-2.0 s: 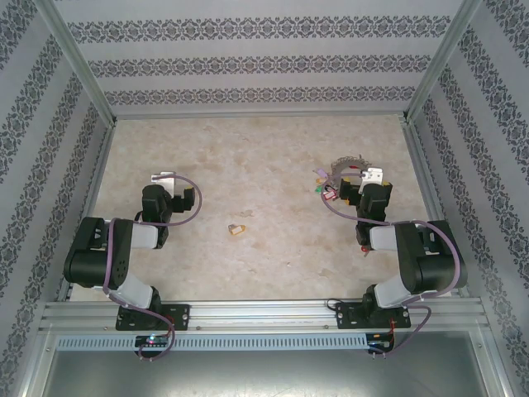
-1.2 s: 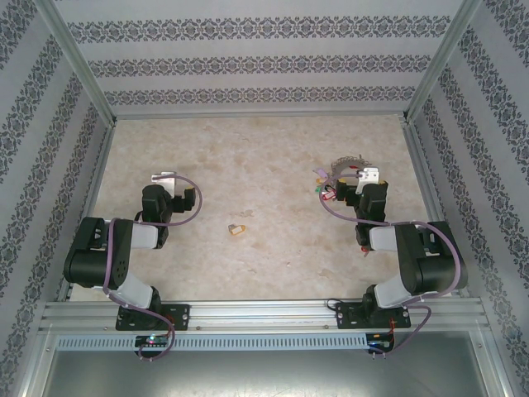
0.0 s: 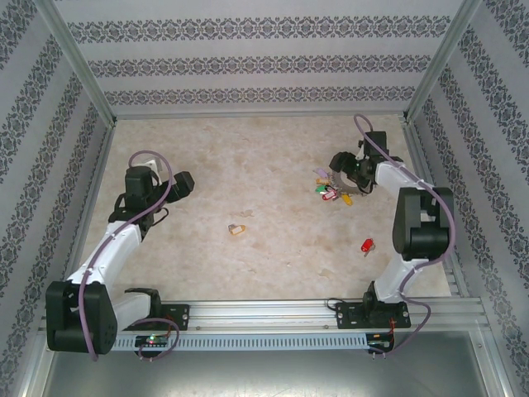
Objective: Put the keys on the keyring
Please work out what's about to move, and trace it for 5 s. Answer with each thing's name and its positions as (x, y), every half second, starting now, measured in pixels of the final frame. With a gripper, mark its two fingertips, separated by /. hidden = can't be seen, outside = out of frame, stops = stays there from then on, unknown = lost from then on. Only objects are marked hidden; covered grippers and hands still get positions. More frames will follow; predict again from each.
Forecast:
metal ring plate with tagged keys: (350, 176) (351, 177) (328, 190) (308, 199) (308, 199) (309, 199) (309, 200) (309, 199) (308, 192) (303, 175) (293, 159)
robot's left gripper: (164, 187)/(188, 178) (169, 189)/(192, 181) (178, 197)/(200, 188) (222, 192)/(239, 187) (279, 183)/(292, 183) (284, 193)/(295, 193) (287, 196)/(295, 196) (286, 197)/(292, 197) (282, 197)/(289, 197) (249, 169)/(271, 166) (257, 149)/(270, 145)
robot's right gripper: (334, 166)/(351, 176) (330, 172)/(344, 181) (296, 187)/(310, 193) (302, 181)/(315, 187) (324, 199)/(334, 207) (321, 203)/(330, 210) (321, 202)/(328, 209) (320, 199)/(326, 206) (323, 193)/(324, 193) (323, 172)/(323, 173) (306, 153)/(306, 153)

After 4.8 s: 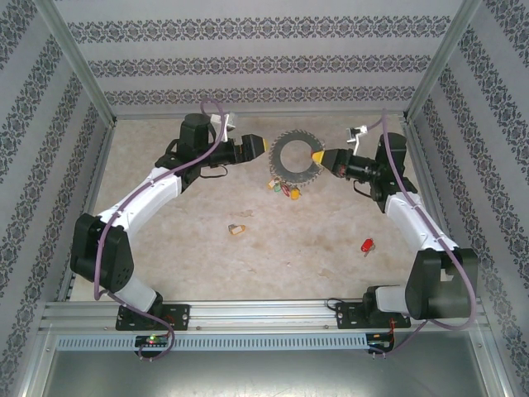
metal ring plate with tagged keys: (296, 160) (289, 157) (280, 153) (270, 141) (274, 129) (279, 136) stops
robot's left gripper: (249, 150)/(267, 146) (266, 150)/(271, 148) (267, 144)/(267, 144) (245, 134)/(246, 135) (254, 120)/(254, 120) (263, 128)/(263, 128) stops
robot's right gripper: (314, 157)/(315, 157) (303, 151)/(303, 151) (306, 146)/(309, 149) (335, 156)/(347, 150) (299, 179)/(302, 174) (306, 177)/(311, 172) (300, 179)/(301, 177) (291, 182)/(292, 181) (290, 177)/(291, 176) stops

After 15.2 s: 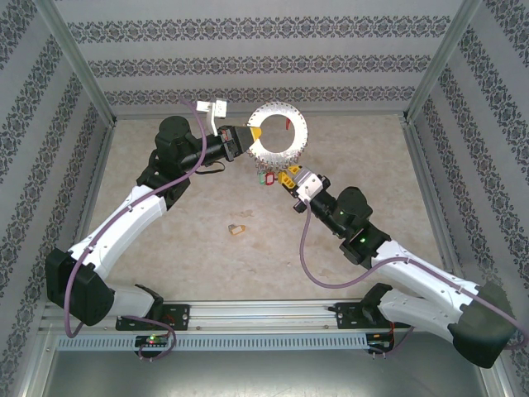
metal ring plate with tagged keys: (277, 137) (277, 137) (275, 134) (276, 142) (277, 147) stops
robot's right gripper: (283, 173)/(287, 169) (283, 172)/(288, 167) (285, 174)/(290, 170) (283, 182)/(287, 178) (275, 183)/(279, 179) (275, 179)/(279, 175) (275, 180)/(279, 176) (275, 179)/(279, 175) (278, 177)/(281, 174) stops

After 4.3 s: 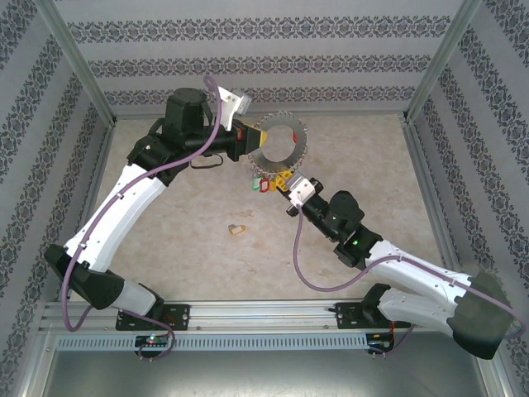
metal ring plate with tagged keys: (278, 146) (275, 148) (273, 151) (269, 156) (278, 181) (281, 200) (271, 210) (273, 219) (272, 224) (267, 224) (265, 223)
robot's left gripper: (264, 135)/(265, 136) (264, 135)/(265, 136) (257, 142)/(259, 142) (252, 148)/(256, 148) (235, 176)/(251, 173) (210, 176)/(232, 175) (247, 179)/(257, 193) (260, 200)/(263, 214) (264, 205)/(266, 216) (266, 213)/(267, 219) (266, 213)/(267, 219)
robot's right gripper: (277, 176)/(279, 174) (280, 174)/(280, 174) (282, 177)/(283, 177) (283, 177)/(284, 177) (284, 177)/(284, 176) (282, 187)/(282, 186) (277, 201)/(277, 201) (271, 208)/(271, 208) (270, 216)/(270, 215) stops

